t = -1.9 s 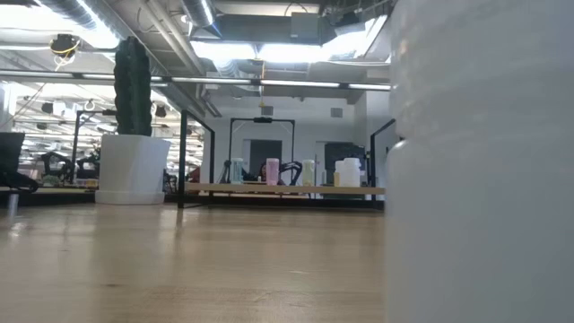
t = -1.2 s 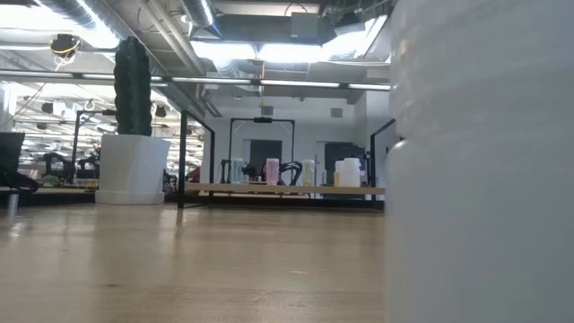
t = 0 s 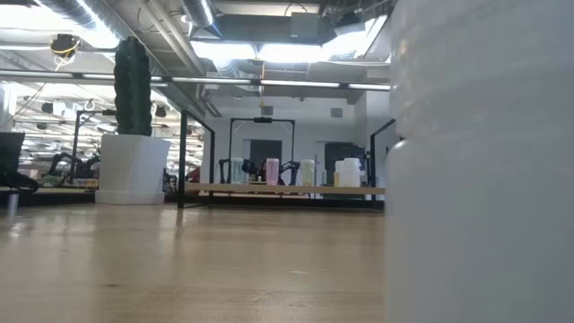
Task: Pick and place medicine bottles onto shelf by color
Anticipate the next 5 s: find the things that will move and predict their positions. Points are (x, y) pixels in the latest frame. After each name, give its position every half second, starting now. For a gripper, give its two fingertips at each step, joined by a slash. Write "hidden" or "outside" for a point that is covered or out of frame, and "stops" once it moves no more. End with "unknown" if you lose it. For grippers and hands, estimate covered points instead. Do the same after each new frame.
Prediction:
robot's left gripper: outside outside outside outside outside outside outside outside (226, 21)/(233, 13) (232, 66)/(237, 62) (241, 116)/(247, 115)

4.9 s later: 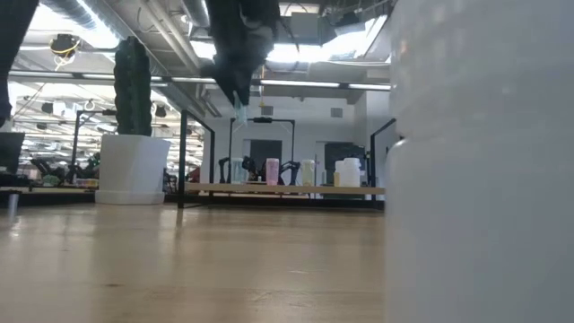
teal pill bottle: (240, 109) (240, 129) (244, 137) (240, 150) (236, 161) stops
robot's left gripper: (240, 108)/(246, 106) (241, 130)/(246, 130) (244, 135)/(247, 135) (240, 147)/(241, 148) (236, 155)/(237, 156) (236, 155)/(237, 156) (236, 155)/(237, 156) (236, 155)/(237, 156) (238, 155)/(238, 156) (230, 162)/(231, 162) (233, 163)/(234, 164)
robot's right gripper: outside outside outside outside outside outside/(325, 1) (316, 5)/(321, 15) (315, 12)/(322, 19) stops

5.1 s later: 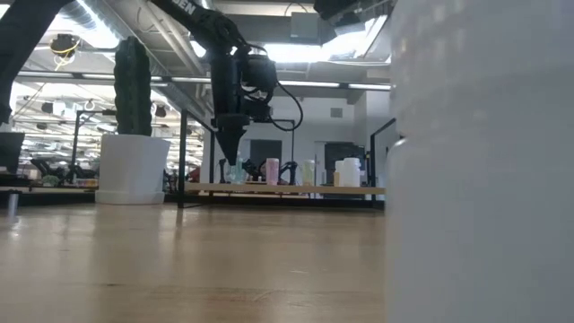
robot's left gripper: (233, 163)/(234, 164) (234, 163)/(236, 164) (234, 163)/(236, 164) (234, 163)/(236, 165) (234, 164)/(236, 165) (234, 164)/(235, 165) (228, 171)/(228, 172) (231, 171)/(231, 173) (229, 170)/(230, 173) (226, 155)/(226, 157) (221, 120)/(225, 120)

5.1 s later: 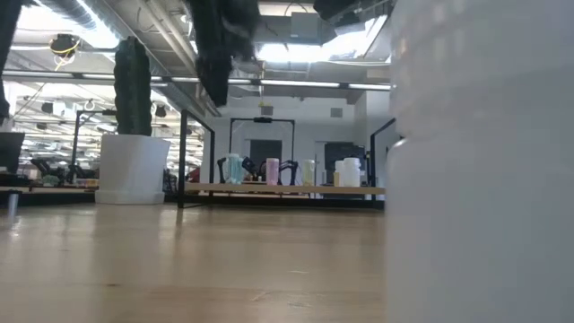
robot's left gripper: (220, 106)/(224, 105) (175, 33)/(180, 18) outside outside outside outside outside outside stops
robot's right gripper: (315, 11)/(322, 19) (314, 10)/(321, 18) (310, 6)/(316, 13) outside/(318, 12) (466, 10)/(455, 32) (546, 34)/(549, 54) outside outside outside outside (524, 126)/(533, 133)

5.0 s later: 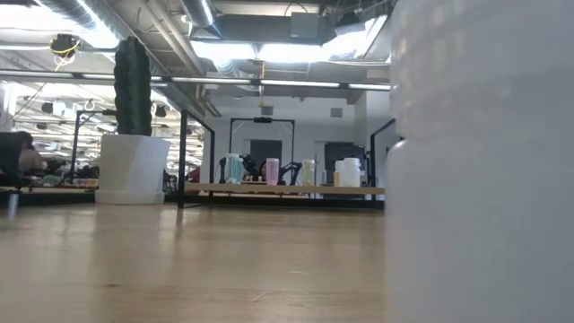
teal pill bottle: hidden hidden (335, 153) (338, 178) (341, 189) (344, 196) stops
robot's left gripper: outside outside outside outside outside outside outside outside outside outside (268, 30)/(265, 2)
robot's right gripper: (524, 126)/(533, 133) (381, 81)/(386, 91) (332, 146)/(336, 150) (340, 175)/(342, 178) (343, 185)/(344, 187) (340, 185)/(343, 187) (340, 184)/(344, 187) (325, 156)/(331, 163) (322, 80)/(328, 85) outside outside

